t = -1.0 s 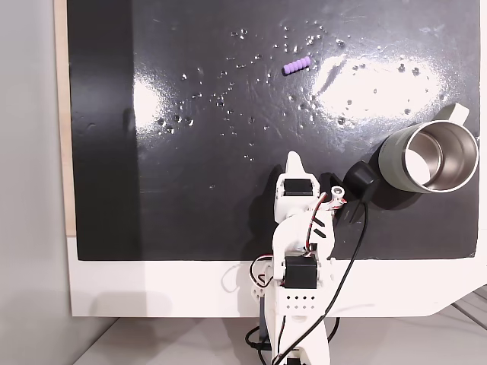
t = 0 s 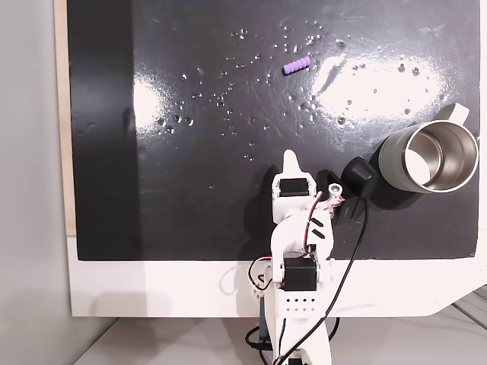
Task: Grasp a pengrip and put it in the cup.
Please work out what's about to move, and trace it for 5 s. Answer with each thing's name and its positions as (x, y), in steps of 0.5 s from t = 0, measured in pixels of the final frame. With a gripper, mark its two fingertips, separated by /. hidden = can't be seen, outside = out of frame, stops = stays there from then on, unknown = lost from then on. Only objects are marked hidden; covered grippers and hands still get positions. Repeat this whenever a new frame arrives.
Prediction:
purple pen grip: (297, 65) (297, 65) (297, 65) (297, 65) (297, 65) hidden hidden hidden (298, 71) (297, 76) (298, 76)
gripper: (292, 154)/(292, 154) (305, 93)/(305, 93) (316, 65)/(316, 65) (308, 69)/(309, 69) (305, 75)/(308, 55) (308, 75)/(313, 42) (300, 81)/(303, 51) (302, 86)/(304, 57) (303, 87)/(305, 62) (303, 86)/(304, 80) (305, 85)/(305, 84)

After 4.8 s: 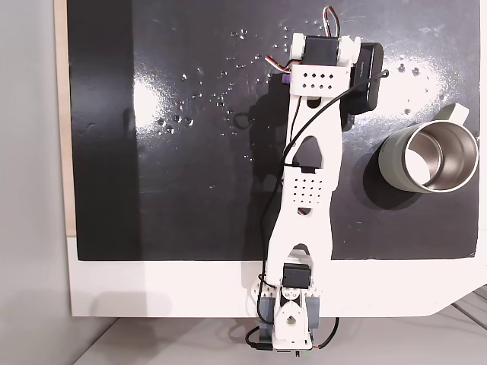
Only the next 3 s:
purple pen grip: (297, 79) (301, 72) (346, 78) (390, 85) (409, 110) (421, 140) (434, 170)
gripper: (304, 85)/(305, 85) (308, 72)/(309, 71) (330, 51)/(330, 50) (405, 81)/(405, 81) (438, 158)/(438, 157) (443, 177)/(444, 177) (440, 178)/(440, 178)

